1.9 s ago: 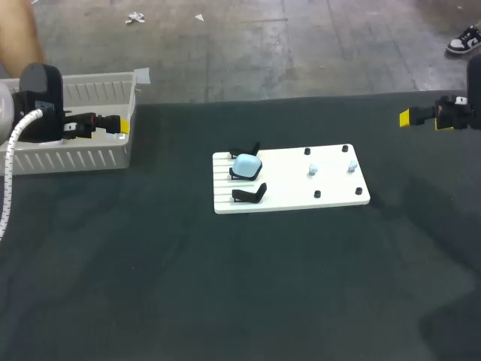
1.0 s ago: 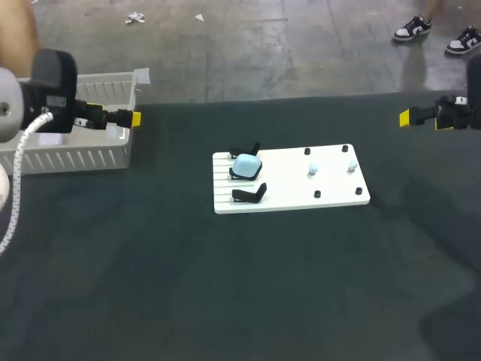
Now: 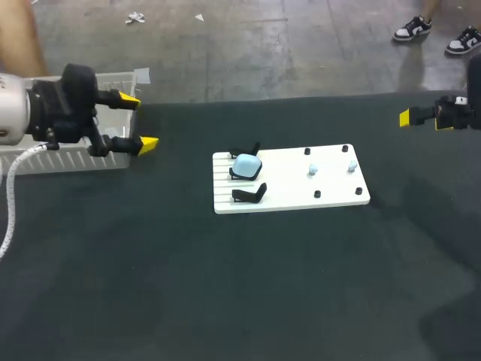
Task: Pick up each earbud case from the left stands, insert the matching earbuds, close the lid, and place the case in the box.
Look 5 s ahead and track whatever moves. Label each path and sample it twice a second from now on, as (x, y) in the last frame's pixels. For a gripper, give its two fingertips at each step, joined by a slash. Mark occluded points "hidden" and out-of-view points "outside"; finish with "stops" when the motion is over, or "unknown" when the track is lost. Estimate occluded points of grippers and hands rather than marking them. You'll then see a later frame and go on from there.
robot's left gripper: (138, 106)/(154, 141) (184, 122)/(192, 156) (211, 140)/(217, 174) (217, 140)/(223, 173) (220, 145)/(225, 178) (228, 146)/(234, 177) (235, 154)/(239, 178) (240, 161)/(243, 176) (243, 159)/(247, 177) (247, 160)/(249, 176) (248, 161)/(250, 175)

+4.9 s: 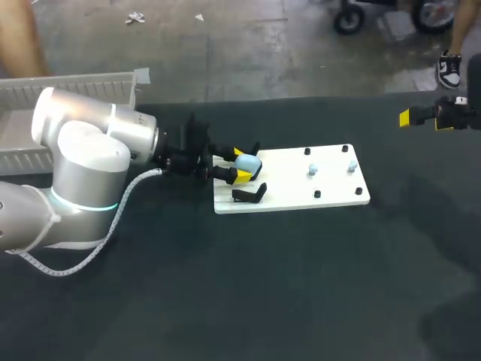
light blue earbud case: (247, 165) (247, 163) (247, 162) (245, 159) (246, 154) (254, 150) (267, 141) (280, 137) (287, 139) stops
robot's left gripper: (248, 161)/(250, 176) (249, 163)/(250, 174) (249, 165)/(249, 173) (248, 163)/(249, 171) (247, 156)/(248, 163) (256, 154)/(257, 161) (268, 143)/(270, 151) (282, 138)/(284, 146) (290, 140)/(291, 149) (292, 144)/(293, 153) (292, 147)/(292, 156)
robot's right gripper: (403, 122)/(437, 125) (403, 122)/(437, 125) (403, 122)/(437, 125) (403, 122)/(437, 125) (403, 122)/(437, 125) (389, 129)/(423, 131) (345, 142)/(378, 138) (322, 152)/(354, 146) (305, 152)/(336, 145) (299, 149)/(330, 143) (300, 145)/(331, 139)

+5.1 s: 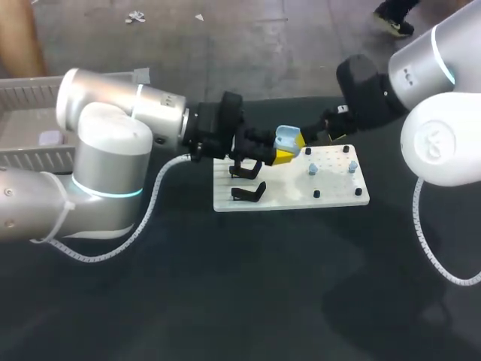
light blue earbud case: (287, 141) (276, 138) (267, 135) stops
robot's left gripper: (292, 147)/(292, 156) (277, 139)/(278, 148) (273, 137)/(273, 146) stops
robot's right gripper: (300, 144)/(331, 137) (321, 146)/(354, 137) (350, 161)/(386, 150) (350, 162)/(389, 149) (348, 177)/(386, 161) (342, 180)/(380, 162) (342, 178)/(375, 163) (347, 174)/(367, 165) (347, 173)/(364, 166) (347, 171)/(362, 165) (350, 172)/(361, 167)

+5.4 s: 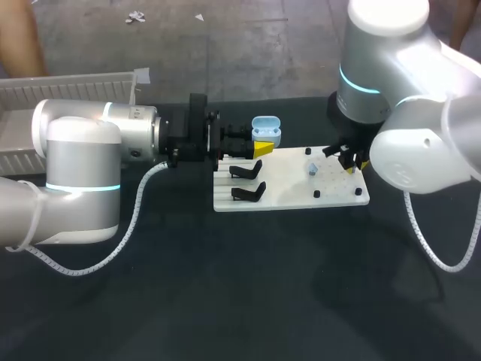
light blue earbud: (353, 165) (354, 159) (352, 142) (350, 133) (349, 135) (343, 133) (329, 135) (305, 125) (285, 119) (273, 122) (270, 123)
robot's right gripper: (352, 170)/(358, 167) (352, 166)/(359, 163) (350, 148)/(358, 145) (351, 137)/(359, 133) (344, 139)/(353, 138) (338, 136)/(348, 138) (333, 139)/(342, 143) (300, 127)/(309, 130) (281, 120)/(291, 122) (271, 123)/(280, 125) (268, 125)/(277, 126)

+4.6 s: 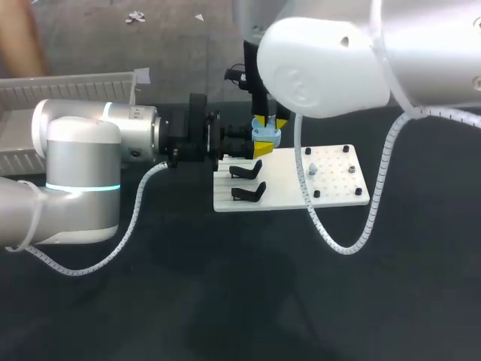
robot's right gripper: (269, 125)/(278, 126) (268, 125)/(277, 127) (269, 127)/(278, 129) (269, 126)/(277, 128) (269, 128)/(277, 130) (269, 128)/(278, 131) (269, 131)/(278, 133) (270, 132)/(278, 134) (259, 126)/(280, 131) (277, 131)/(320, 143) (300, 153)/(351, 165)

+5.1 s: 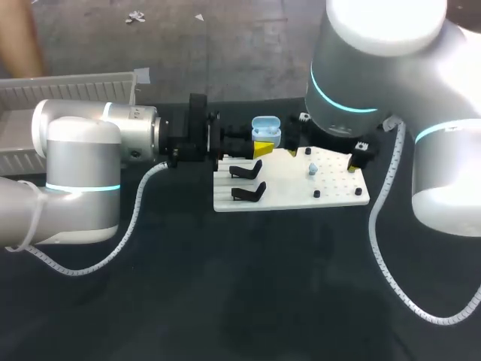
light blue earbud case: (266, 134) (266, 134) (266, 134) (266, 134) (266, 134) (266, 134) (264, 131) (257, 128) stops
light blue earbud: (272, 132) (272, 132) (272, 132) (272, 132) (272, 132) (272, 132) (270, 128) (263, 125) stops
robot's left gripper: (272, 137)/(273, 145) (272, 136)/(273, 145) (272, 136)/(273, 145) (272, 137)/(273, 145) (272, 136)/(273, 145) (272, 136)/(273, 145) (272, 135)/(273, 144) (262, 129)/(262, 139) stops
robot's right gripper: (299, 154)/(350, 166) (300, 153)/(348, 169) (304, 166)/(350, 178) (301, 169)/(340, 180) (307, 171)/(331, 179) (307, 171)/(327, 178) (306, 170)/(325, 177) (305, 170)/(324, 176) stops

